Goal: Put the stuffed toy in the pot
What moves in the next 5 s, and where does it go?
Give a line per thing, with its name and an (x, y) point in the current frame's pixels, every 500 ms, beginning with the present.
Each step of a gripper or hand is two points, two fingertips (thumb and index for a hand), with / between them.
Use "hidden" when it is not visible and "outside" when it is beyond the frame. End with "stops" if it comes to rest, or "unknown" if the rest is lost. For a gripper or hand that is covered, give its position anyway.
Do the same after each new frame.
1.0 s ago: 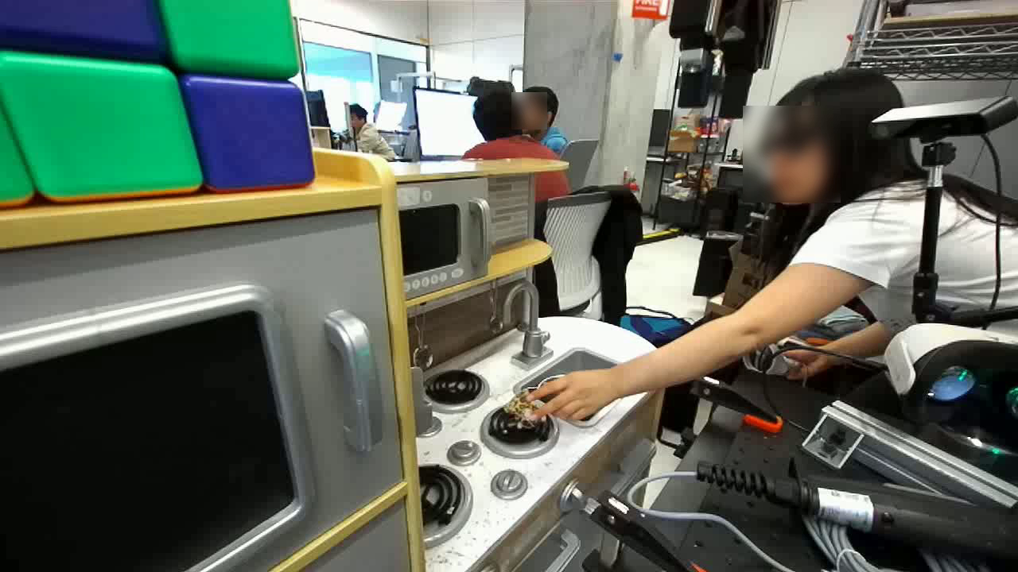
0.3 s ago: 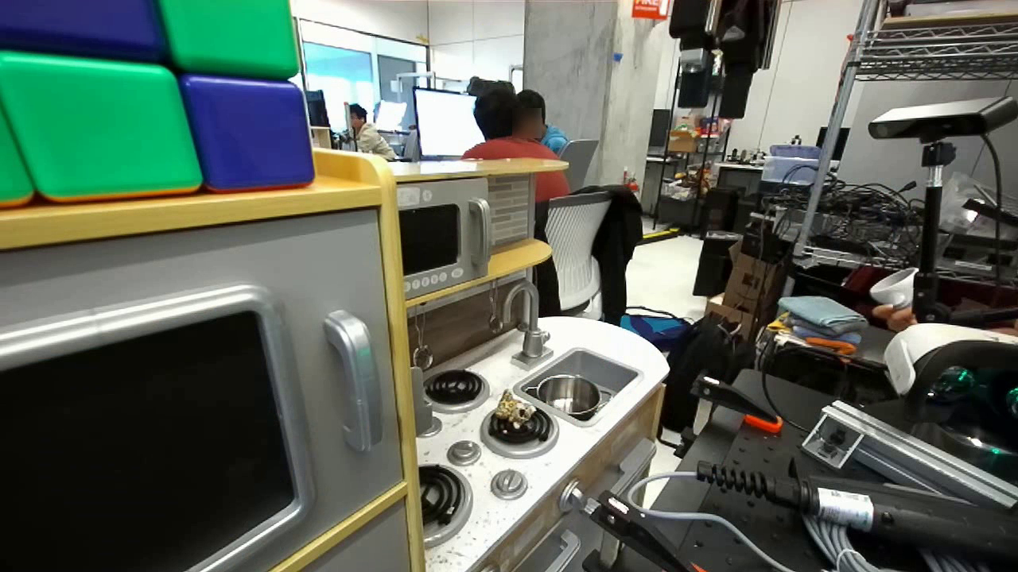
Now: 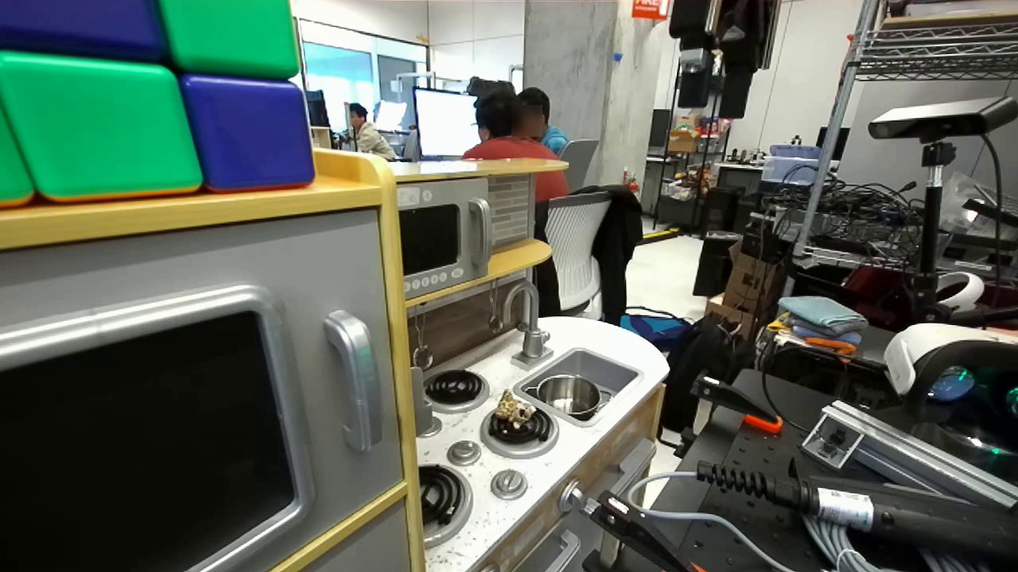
human hand on the right: outside (936, 249)/(891, 257) (859, 355)/(837, 363) (853, 397)/(841, 410) (879, 345)/(864, 357) (903, 315)/(884, 324) outside outside (876, 396)/(861, 406) (881, 398)/(868, 408) outside
gripper: (731, 117)/(695, 109) (728, 117)/(690, 108) (664, 191)/(609, 194) (618, 285)/(565, 302) (595, 321)/(550, 344) (589, 319)/(545, 342) (565, 336)/(518, 352) (556, 365)/(508, 380) (524, 379)/(476, 395) (538, 389)/(493, 406) (531, 399)/(504, 409)

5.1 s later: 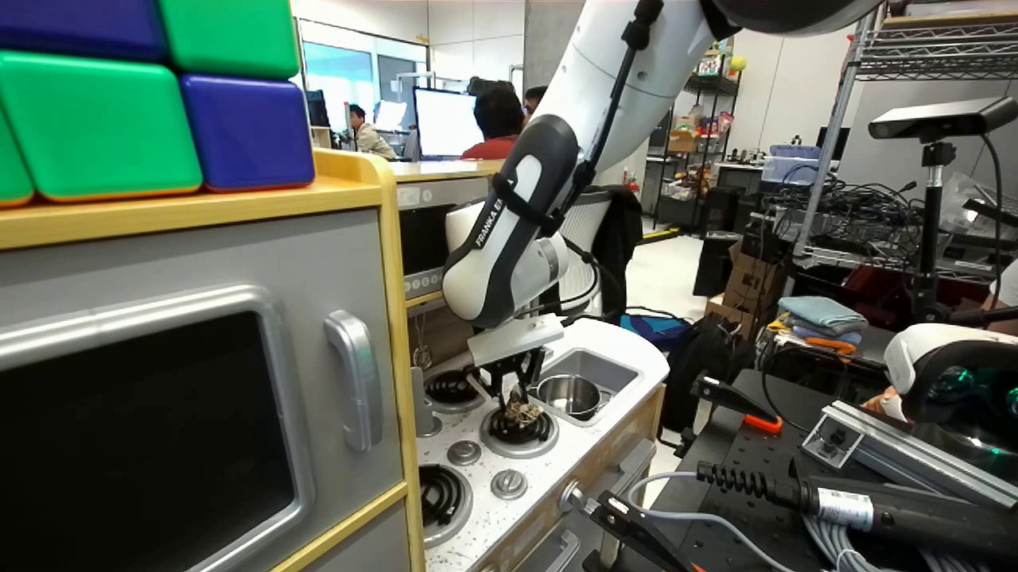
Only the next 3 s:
small spotted stuffed toy: (520, 413) (534, 422) (593, 396) (604, 372) (588, 366) (569, 393) (567, 401)
gripper: (526, 400)/(506, 408) (530, 410)/(527, 411) (588, 385)/(585, 386) (633, 348)/(630, 348) (587, 351)/(585, 351) (574, 367)/(560, 368) (591, 330)/(552, 334)

